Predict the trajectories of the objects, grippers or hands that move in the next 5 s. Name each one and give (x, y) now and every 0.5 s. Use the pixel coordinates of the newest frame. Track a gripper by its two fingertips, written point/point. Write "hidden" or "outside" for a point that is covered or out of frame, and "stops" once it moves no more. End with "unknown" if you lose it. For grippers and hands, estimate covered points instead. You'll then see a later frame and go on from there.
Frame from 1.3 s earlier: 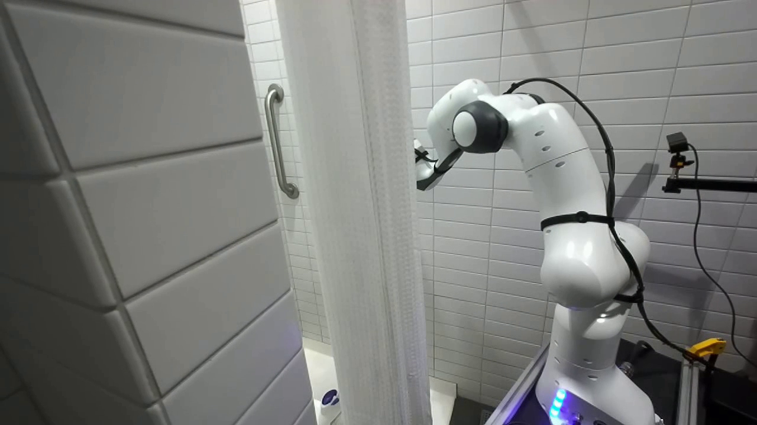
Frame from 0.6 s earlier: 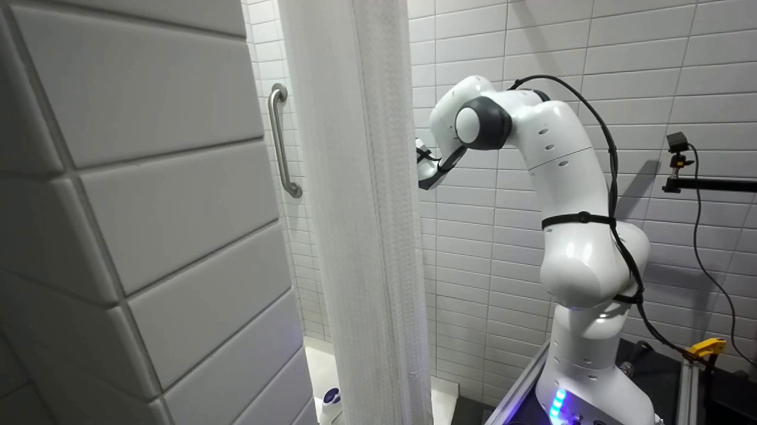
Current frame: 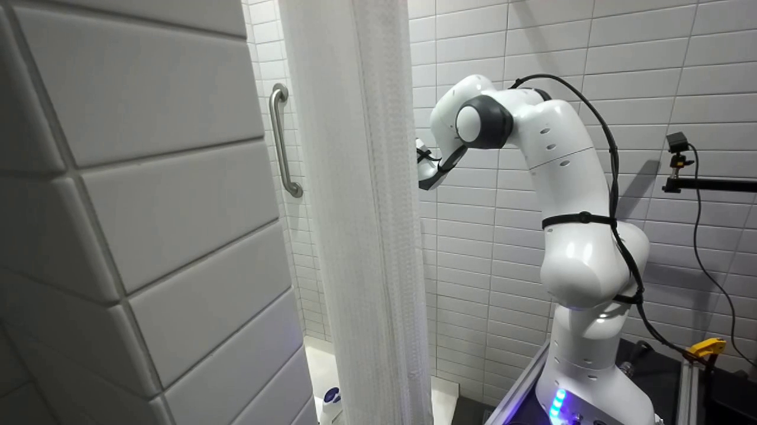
gripper: (388, 178)/(392, 174) (388, 178)/(392, 174) (389, 178)/(393, 174) (390, 178)/(395, 174) (390, 178)/(394, 174) (390, 178)/(395, 174) (391, 178)/(396, 174) (406, 174)/(411, 170) (431, 155)/(438, 150) (445, 144)/(462, 138) (424, 149)/(448, 148)

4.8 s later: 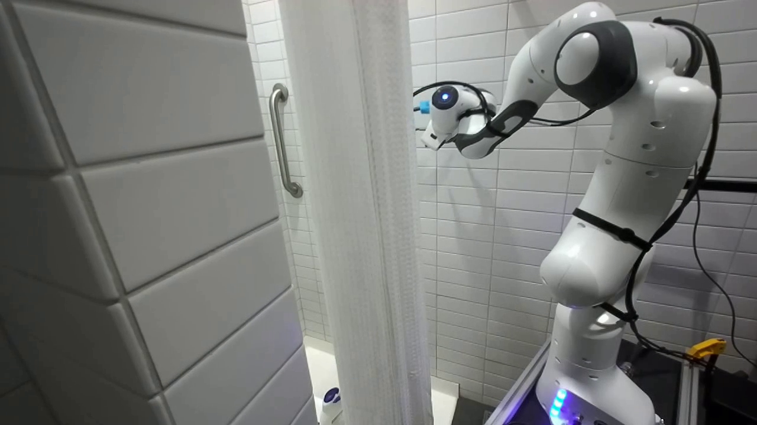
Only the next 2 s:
gripper: (434, 146)/(458, 143) (413, 153)/(436, 155) (414, 162)/(438, 164) (410, 181)/(433, 182) (409, 181)/(432, 182)

